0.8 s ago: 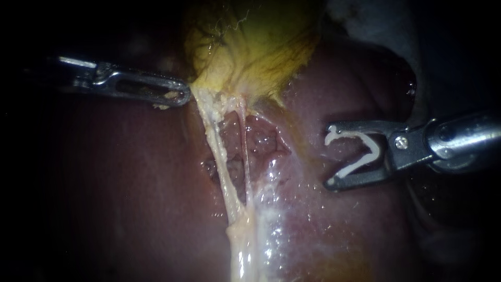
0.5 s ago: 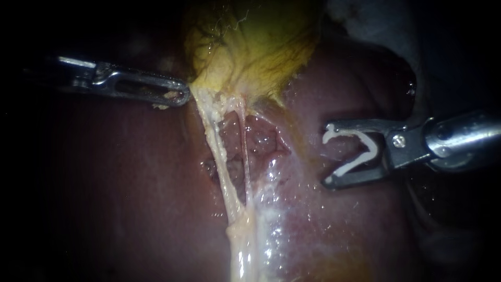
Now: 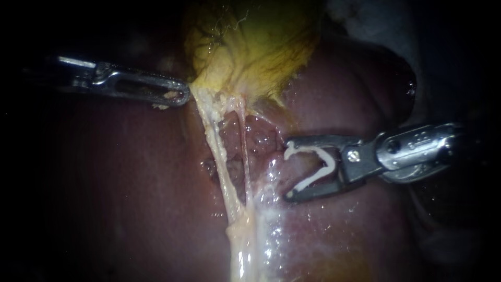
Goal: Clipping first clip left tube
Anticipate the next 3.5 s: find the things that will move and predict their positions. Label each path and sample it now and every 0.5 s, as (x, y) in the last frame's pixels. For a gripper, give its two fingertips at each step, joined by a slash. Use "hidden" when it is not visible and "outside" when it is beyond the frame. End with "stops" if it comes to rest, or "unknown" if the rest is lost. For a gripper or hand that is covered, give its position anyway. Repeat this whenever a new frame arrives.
white surgical clip: (310, 166) (280, 183) (263, 186) (257, 189) (251, 191) (236, 204) (230, 212) (228, 212)
right gripper: (286, 144)/(286, 197) (257, 163)/(259, 213) (242, 172)/(243, 217) (234, 179)/(238, 219) (226, 186)/(234, 222) (210, 198)/(225, 231) (205, 207)/(222, 240) (203, 217)/(211, 230)

